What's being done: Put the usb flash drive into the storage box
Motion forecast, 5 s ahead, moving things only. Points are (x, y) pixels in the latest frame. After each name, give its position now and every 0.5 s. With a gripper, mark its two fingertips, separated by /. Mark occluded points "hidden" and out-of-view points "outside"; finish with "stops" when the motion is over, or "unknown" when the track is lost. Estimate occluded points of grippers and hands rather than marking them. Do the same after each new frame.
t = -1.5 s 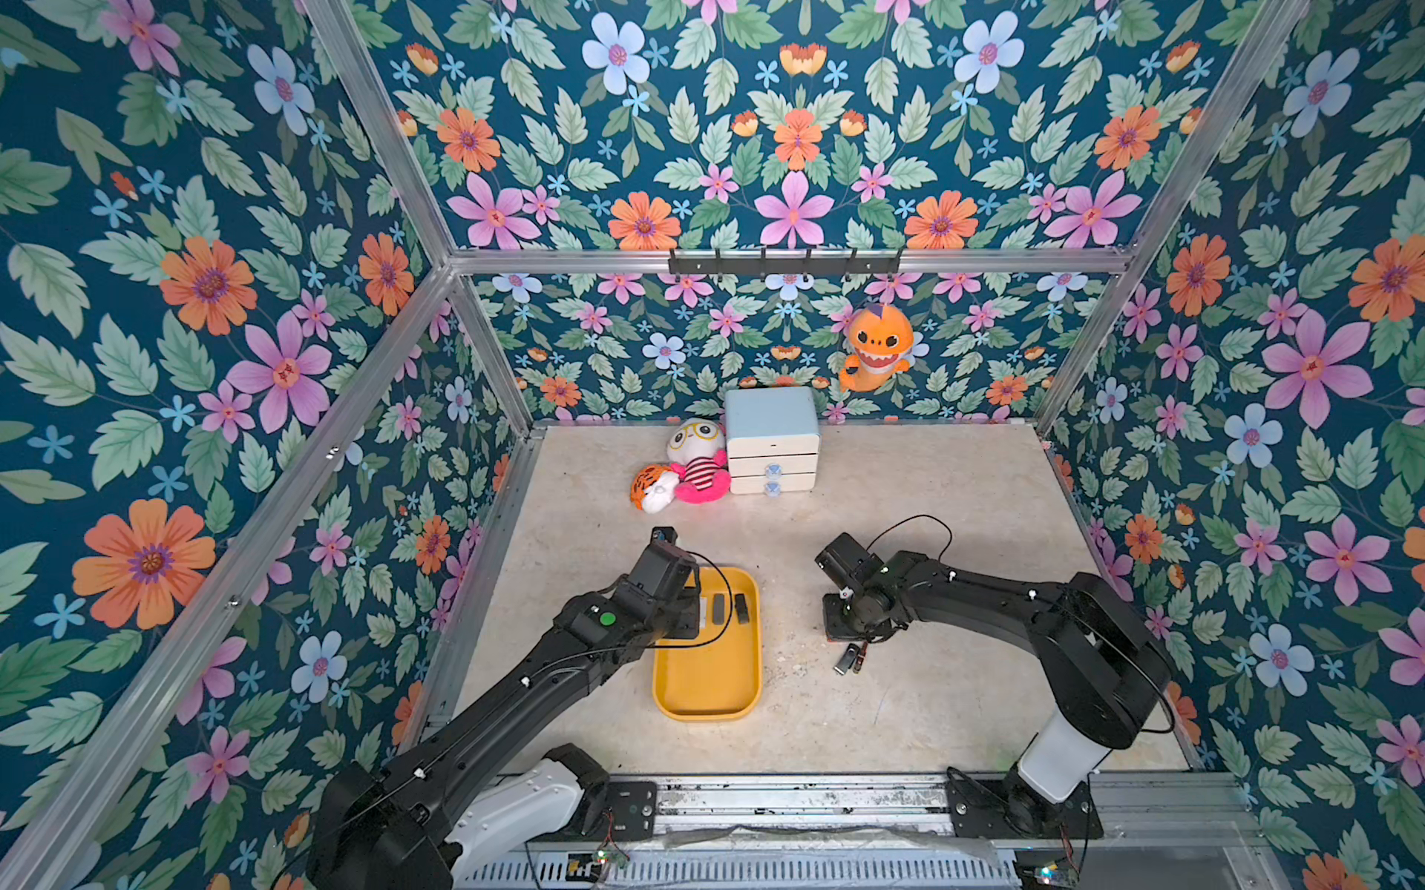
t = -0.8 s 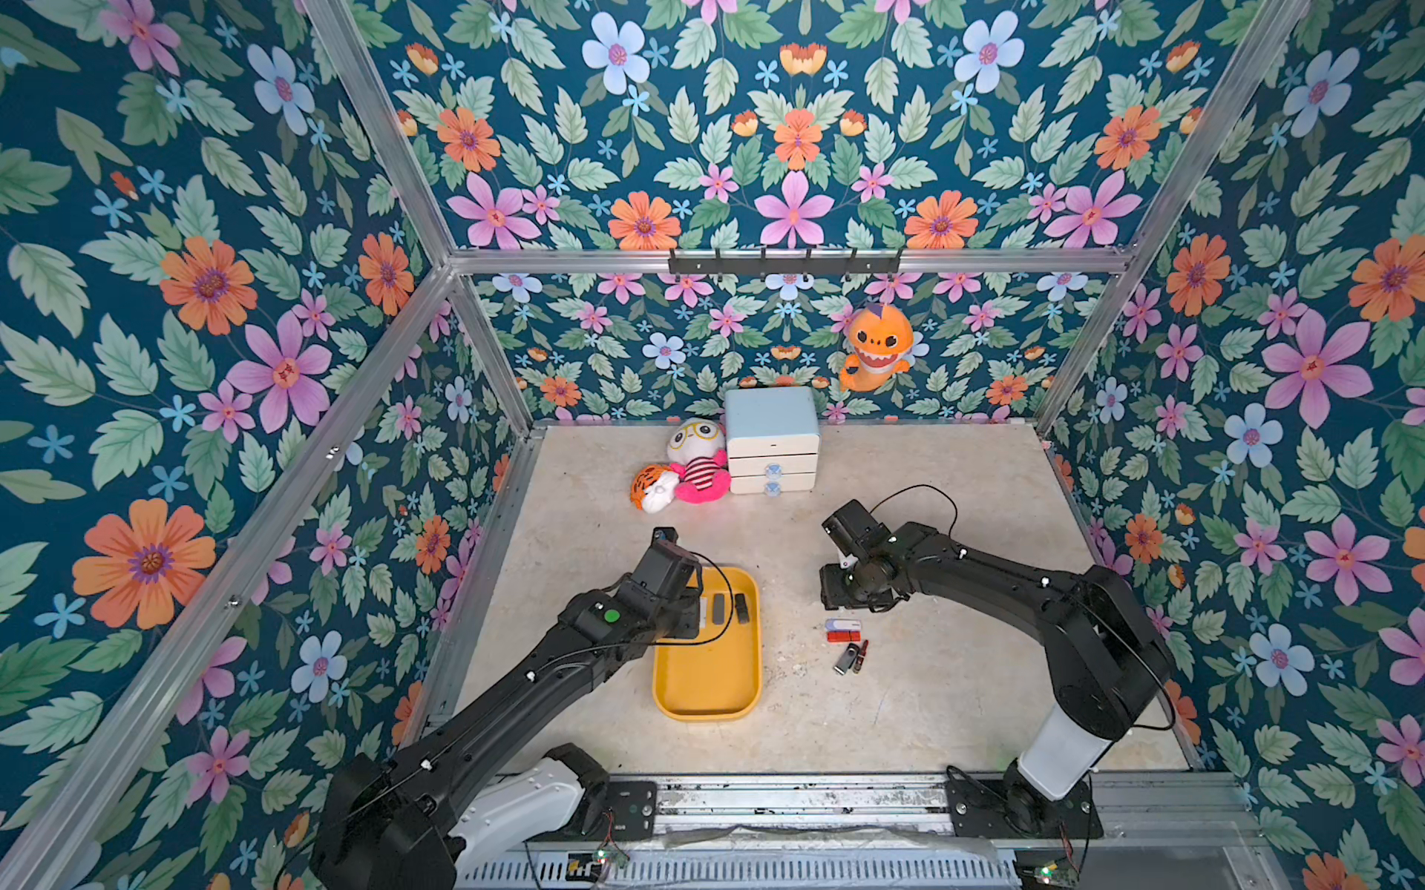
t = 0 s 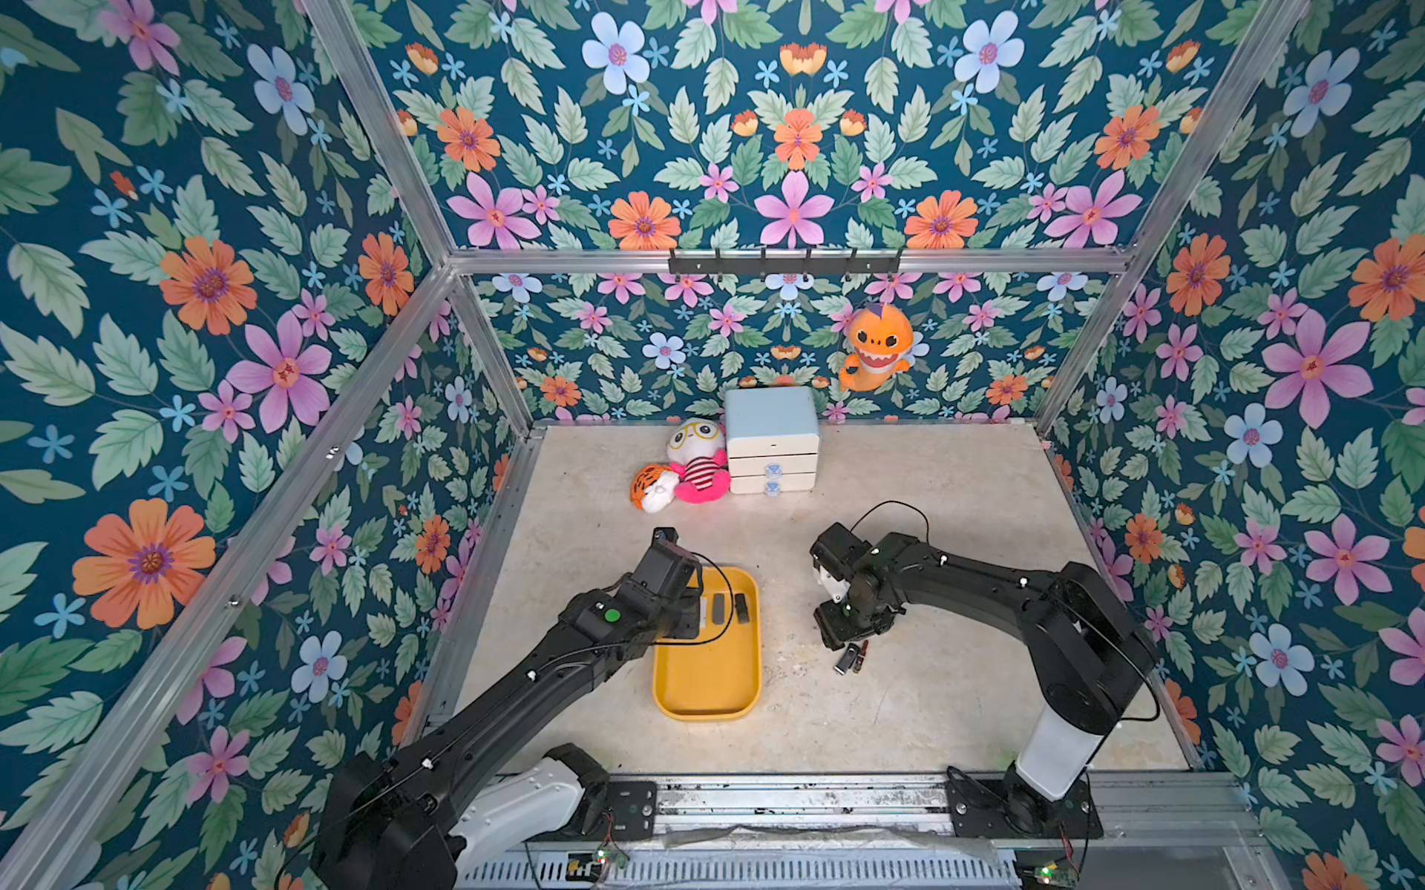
red usb flash drive: hidden hidden hidden hidden (799, 659) (799, 659) (802, 656) (781, 641) (725, 647) (678, 669) (675, 667)
left gripper: (677, 621)/(695, 621) (677, 621)/(695, 621) (677, 621)/(695, 621) (677, 621)/(695, 621) (677, 621)/(695, 621) (677, 621)/(695, 621) (675, 620)/(692, 620) (650, 615)/(669, 616) (623, 614)/(643, 616) (615, 616)/(635, 619) (637, 615)/(658, 616)
right gripper: (842, 645)/(830, 630) (829, 652)/(818, 638) (816, 658)/(805, 646) (807, 663)/(796, 651) (810, 660)/(799, 650) (808, 659)/(797, 650) (809, 654)/(798, 648) (788, 637)/(776, 633) (732, 642)/(718, 641) (685, 664)/(671, 663) (734, 656)/(721, 651)

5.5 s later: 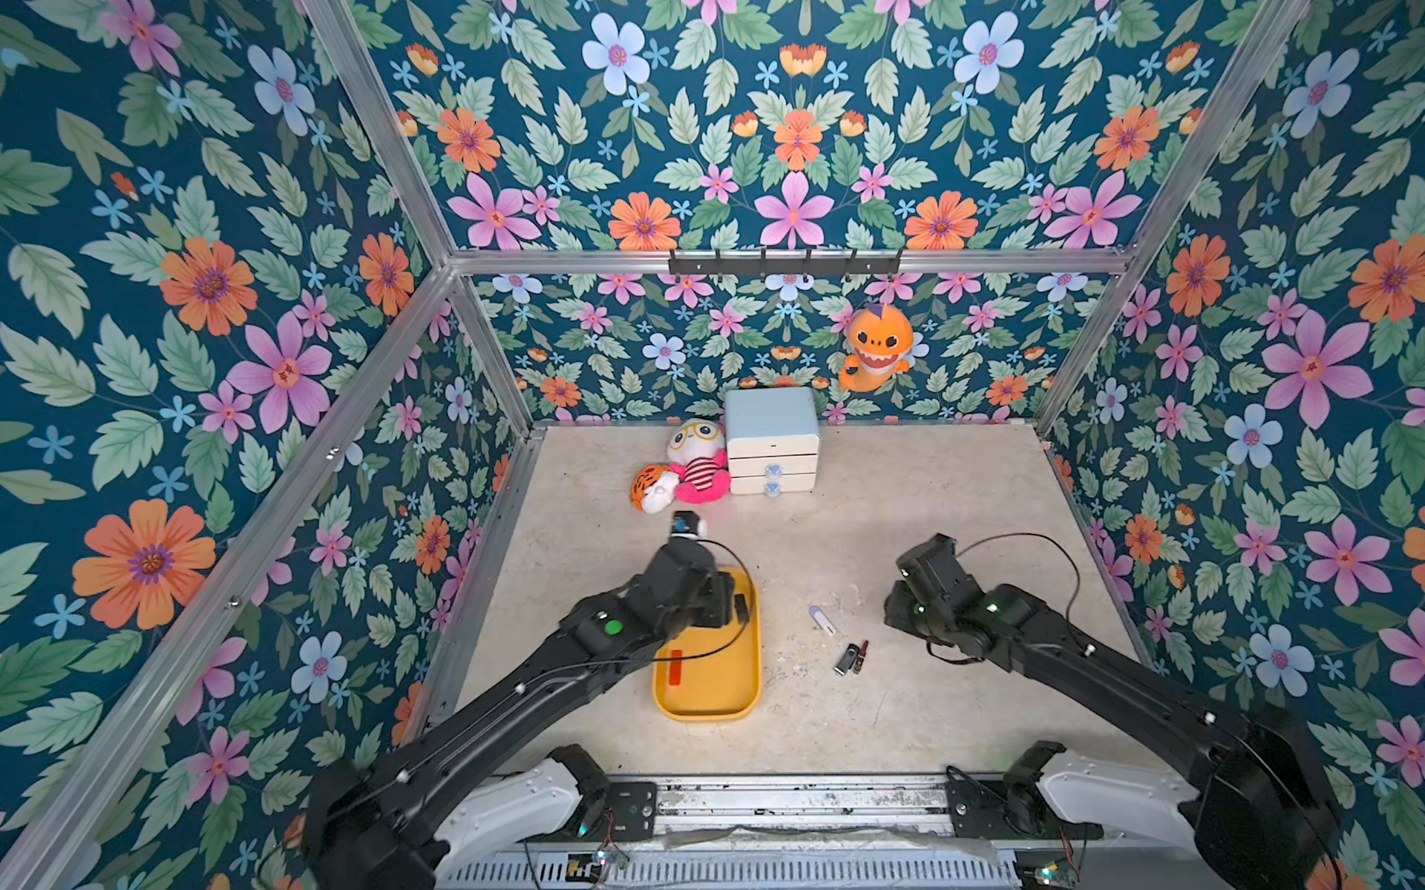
white usb flash drive: (822, 621) (822, 621) hidden hidden hidden hidden hidden hidden (692, 661) stops
left gripper: (704, 610)/(726, 610) (801, 618)/(822, 616) (816, 625)/(836, 619) (816, 629)/(832, 622) (817, 630)/(829, 623) (805, 627)/(816, 622) (712, 662)/(723, 662) (689, 670)/(700, 670) (692, 656)/(709, 656) (685, 652)/(703, 652) (680, 655)/(698, 655)
right gripper: (895, 625)/(888, 612) (928, 652)/(923, 639) (931, 654)/(926, 641) (931, 654)/(926, 641) (931, 654)/(926, 641) (931, 654)/(926, 641) (931, 654)/(926, 641) (931, 654)/(924, 641) (927, 652)/(920, 639) (876, 662)/(869, 646) (865, 663)/(857, 649)

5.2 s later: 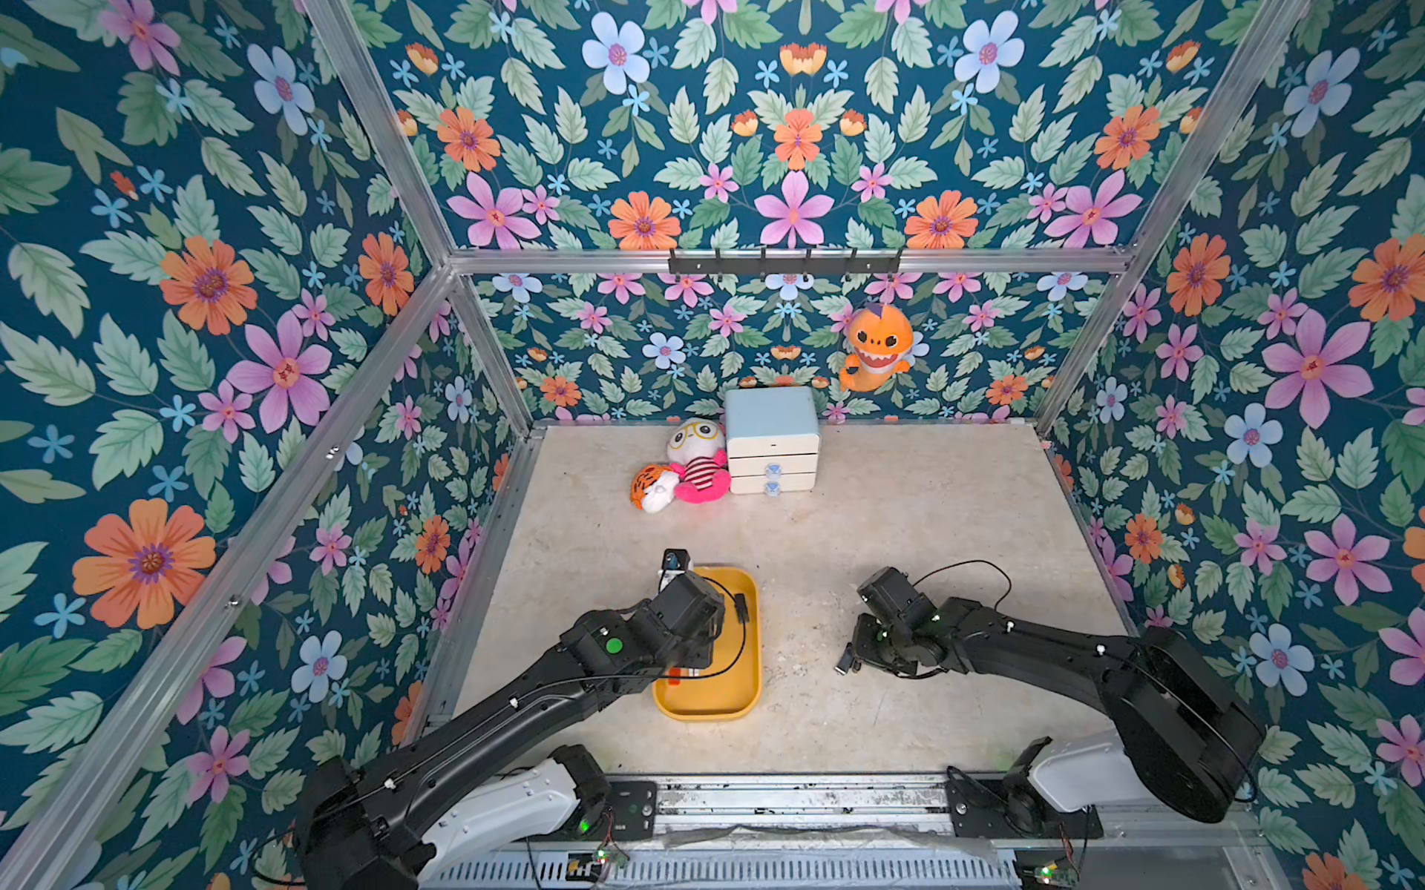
dark red swivel usb flash drive: (859, 656) (877, 667) (888, 672) (891, 679) (891, 679) (885, 671) (839, 639) (725, 640) (717, 654) stops
left gripper: (679, 656)/(697, 656) (679, 656)/(697, 656) (679, 656)/(697, 656) (679, 656)/(697, 656) (679, 656)/(697, 656) (678, 656)/(696, 656) (668, 654)/(686, 654) (638, 652)/(656, 652) (630, 652)/(648, 652) (633, 652)/(650, 652) (646, 648)/(664, 648)
right gripper: (864, 663)/(855, 650) (884, 672)/(873, 663) (897, 672)/(886, 663) (899, 677)/(883, 667) (899, 680)/(880, 672) (894, 671)/(879, 666) (848, 638)/(835, 634) (732, 635)/(718, 635) (724, 652)/(708, 650) (725, 652)/(707, 650) (753, 631)/(733, 626)

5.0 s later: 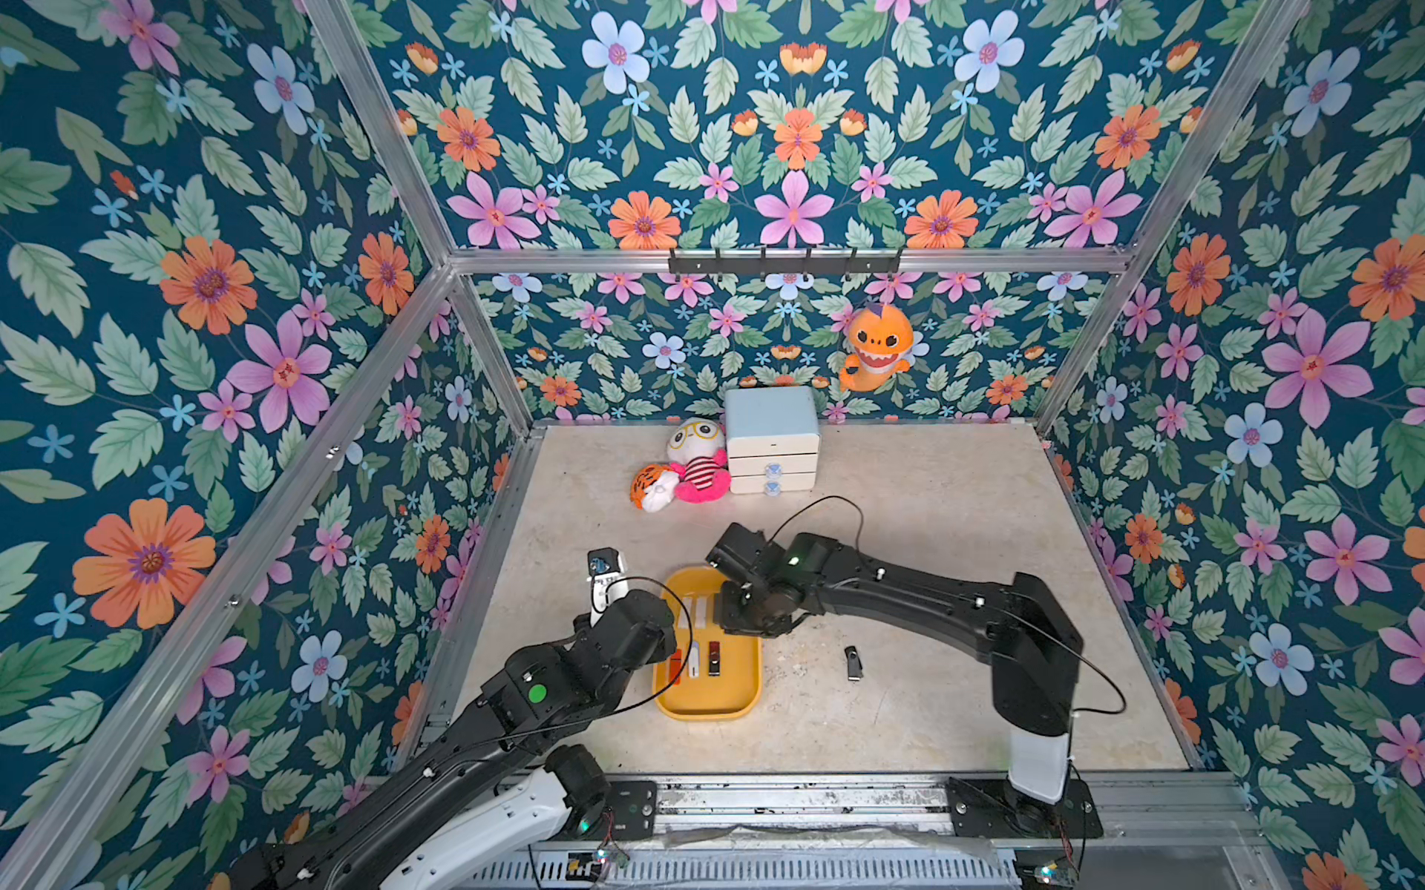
left gripper: (637, 650)/(655, 650) (766, 632)/(788, 632) (842, 656)/(864, 656) (843, 667)/(864, 667) (847, 671)/(863, 671) (848, 672)/(862, 672) (848, 659)/(862, 659) (730, 650)/(744, 650) (737, 661)/(750, 661) (727, 659)/(743, 658) (630, 609)/(670, 604)
right gripper: (739, 630)/(719, 625) (935, 645)/(922, 634) (946, 654)/(935, 643) (946, 654)/(935, 643) (946, 654)/(935, 643) (946, 654)/(935, 643) (946, 654)/(935, 643) (946, 654)/(935, 643) (944, 654)/(933, 643) (944, 648)/(936, 639) (943, 600)/(960, 605)

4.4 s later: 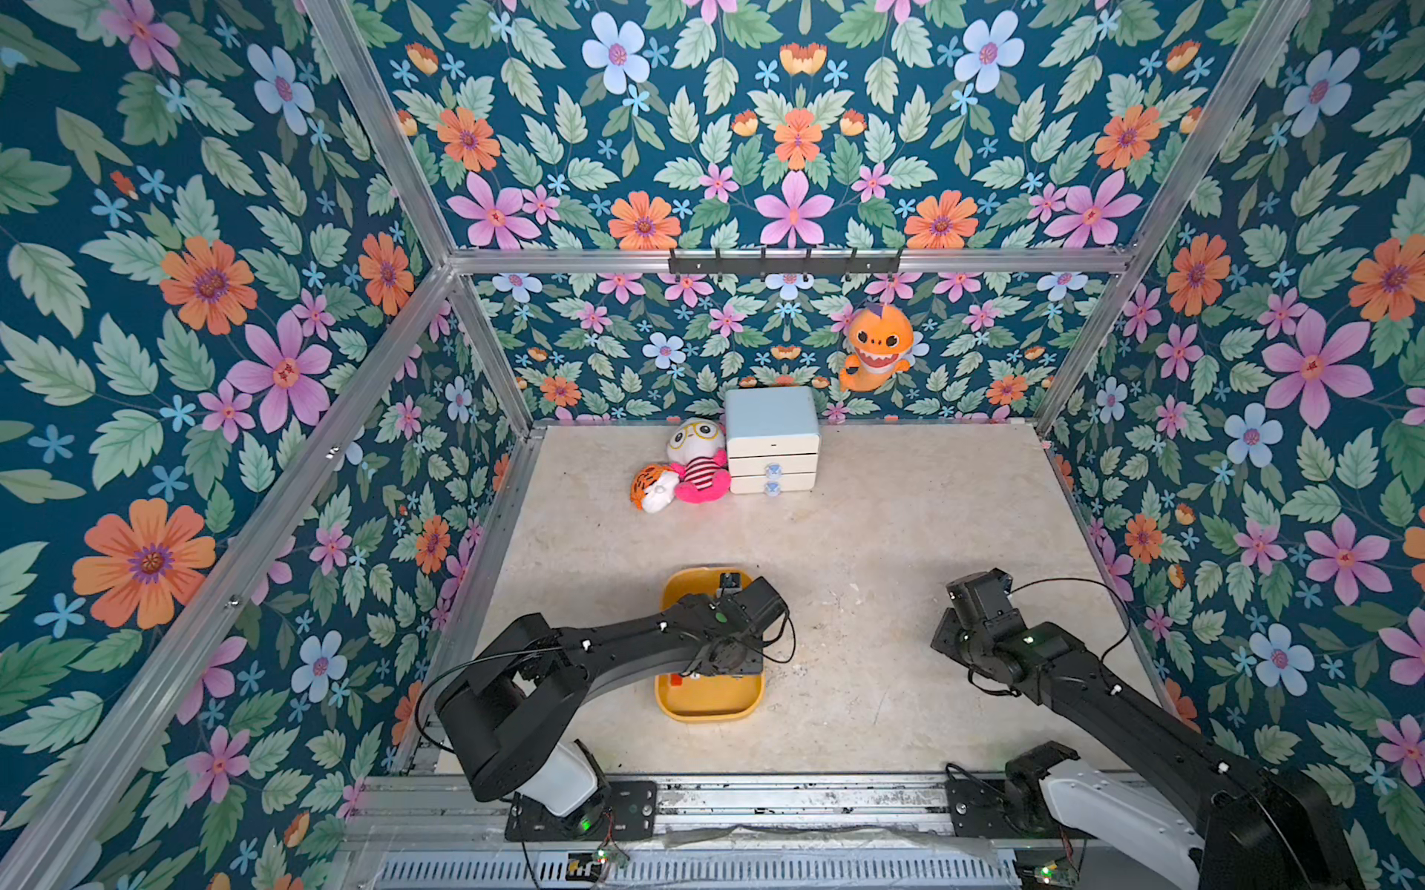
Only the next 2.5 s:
left gripper: (739, 665)/(753, 665) (643, 616)/(680, 611) (561, 577)/(620, 567) (550, 571)/(617, 560) (552, 554)/(619, 545) (552, 547)/(619, 538)
right gripper: (944, 654)/(933, 643) (943, 606)/(956, 610) (952, 567)/(991, 583) (979, 561)/(1034, 576) (976, 546)/(1037, 560) (974, 541)/(1036, 554)

